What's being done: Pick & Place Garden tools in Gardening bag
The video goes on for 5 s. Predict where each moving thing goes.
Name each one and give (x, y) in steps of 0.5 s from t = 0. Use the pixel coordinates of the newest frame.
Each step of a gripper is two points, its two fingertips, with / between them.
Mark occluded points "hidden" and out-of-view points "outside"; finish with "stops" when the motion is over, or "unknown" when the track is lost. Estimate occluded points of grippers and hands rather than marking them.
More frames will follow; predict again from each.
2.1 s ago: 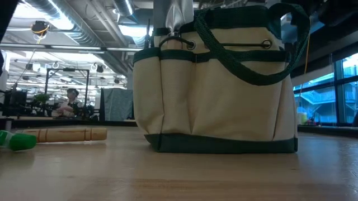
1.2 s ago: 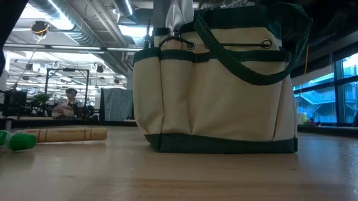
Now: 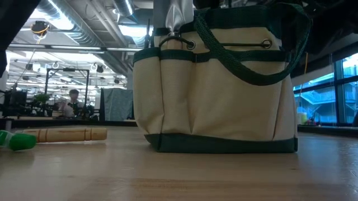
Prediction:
robot's right gripper: outside outside outside outside outside/(322, 8) (318, 3)/(299, 26) (303, 12)/(280, 44) (290, 2)/(258, 46) outside/(252, 32) outside/(267, 22) outside/(269, 20)

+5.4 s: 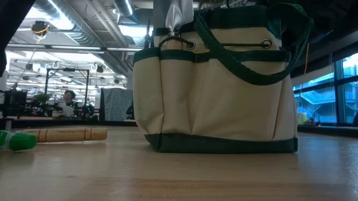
robot's left gripper: outside outside outside outside outside outside (241, 8)/outside outside outside outside outside
robot's right gripper: outside/(269, 19) outside/(273, 12) outside outside/(284, 3) outside/(283, 5) outside/(277, 7) outside/(278, 7) outside/(278, 6) outside/(279, 4) outside/(262, 19) outside/(261, 2)

